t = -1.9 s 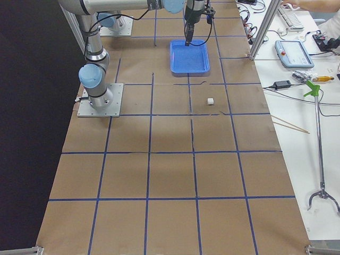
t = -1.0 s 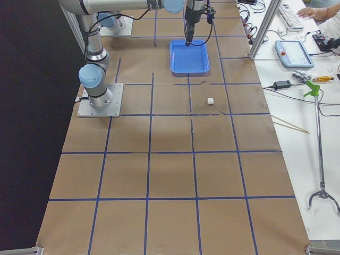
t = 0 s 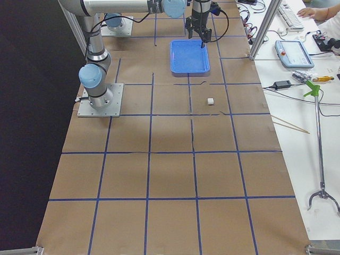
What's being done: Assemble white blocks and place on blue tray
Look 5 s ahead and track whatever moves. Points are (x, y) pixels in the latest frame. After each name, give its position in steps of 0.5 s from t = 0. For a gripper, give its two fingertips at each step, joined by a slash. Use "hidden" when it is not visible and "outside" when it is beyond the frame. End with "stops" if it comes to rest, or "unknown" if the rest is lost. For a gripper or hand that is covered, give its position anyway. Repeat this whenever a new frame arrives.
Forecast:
small white block: hidden hidden hidden hidden (190, 21) (191, 21) (192, 20) (191, 27) (189, 39) (188, 48) (187, 52)
robot's left gripper: outside/(188, 5) (186, 10)/(187, 16) (189, 14)/(189, 20) (191, 14)/(191, 20) (190, 16)/(190, 22) (189, 18)/(189, 22) (191, 18)/(191, 20) (194, 24)/(193, 26) (193, 37)/(190, 40) (189, 48)/(184, 49) (189, 52)/(185, 53)
robot's right gripper: (191, 39)/(202, 47) (197, 56)/(214, 59) (210, 72)/(227, 71) (217, 80)/(234, 78) (213, 92)/(228, 91) (207, 95)/(221, 94) (206, 98)/(220, 97) (204, 99)/(217, 98) (203, 100)/(215, 99) (204, 99)/(213, 99) (207, 98)/(212, 98)

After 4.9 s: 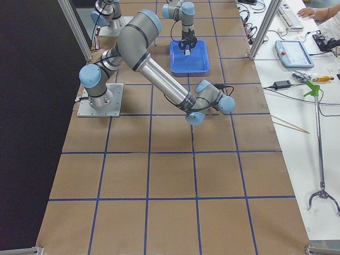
robot's left gripper: (189, 51)/(185, 52) (189, 54)/(184, 55) (191, 53)/(182, 54) (195, 34)/(183, 36) (193, 9)/(181, 12) outside/(182, 3) outside/(184, 1) outside outside stops
robot's right gripper: (207, 99)/(212, 98) (209, 95)/(215, 94) (208, 86)/(214, 85) (201, 80)/(207, 80) (199, 70)/(204, 71) (196, 55)/(201, 55) (188, 55)/(192, 55) (185, 58)/(190, 58) stops

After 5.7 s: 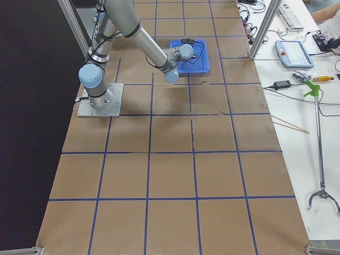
robot's right gripper: (183, 56)/(188, 56) (183, 56)/(187, 56) (183, 56)/(187, 56) (183, 56)/(188, 56) (183, 56)/(188, 56) (183, 56)/(188, 56) (183, 56)/(188, 56) (181, 55)/(190, 56) (184, 53)/(196, 55) (188, 49)/(199, 55) (190, 49)/(196, 59)

